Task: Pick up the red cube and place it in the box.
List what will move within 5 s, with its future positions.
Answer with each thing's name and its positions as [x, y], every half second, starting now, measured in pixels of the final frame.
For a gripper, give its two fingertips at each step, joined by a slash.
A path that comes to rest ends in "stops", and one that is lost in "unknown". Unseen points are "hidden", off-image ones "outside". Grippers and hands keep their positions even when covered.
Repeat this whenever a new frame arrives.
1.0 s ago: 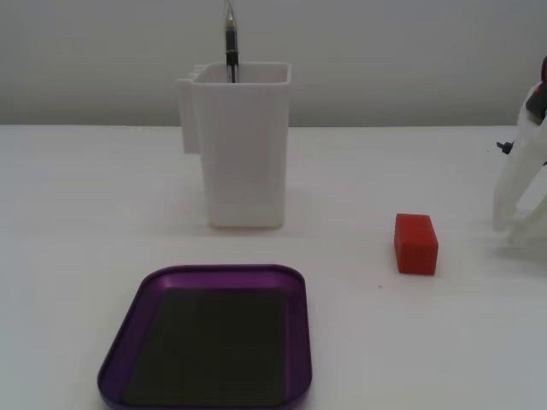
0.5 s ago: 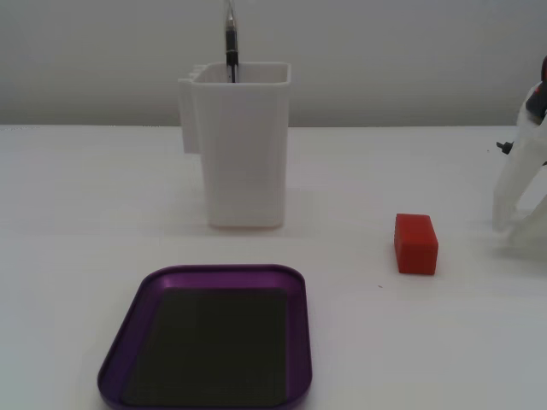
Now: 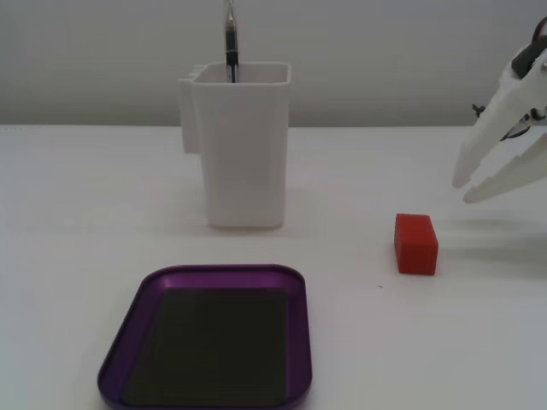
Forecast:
red block: [415, 244] [415, 244] [415, 244] [415, 244] [431, 245] [440, 225] [440, 191] [409, 183] [285, 260] [263, 260] [250, 266]
white robot gripper: [456, 185]/[466, 200] [407, 195]/[470, 206] [357, 206]/[475, 213] [353, 240]/[479, 248] [394, 258]/[473, 261] [411, 242]/[474, 242] [406, 207]/[481, 210] [372, 198]/[452, 206] [248, 274]/[309, 292] [229, 271]/[285, 291] [216, 277]/[271, 298]

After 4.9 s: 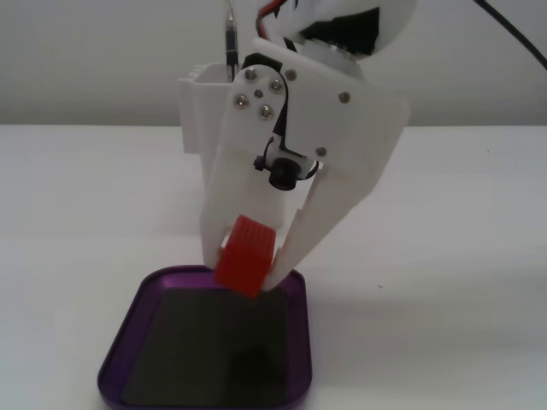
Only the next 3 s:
red block: [245, 256] [269, 306] [264, 308] stops
purple tray with black base: [211, 340] [212, 340] [220, 340] [226, 341] stops
white robot gripper: [211, 266]/[266, 289] [236, 319]/[293, 335] [196, 275]/[282, 302] [147, 193]/[260, 232] outside [414, 29]/[505, 89] [426, 122]/[505, 181]

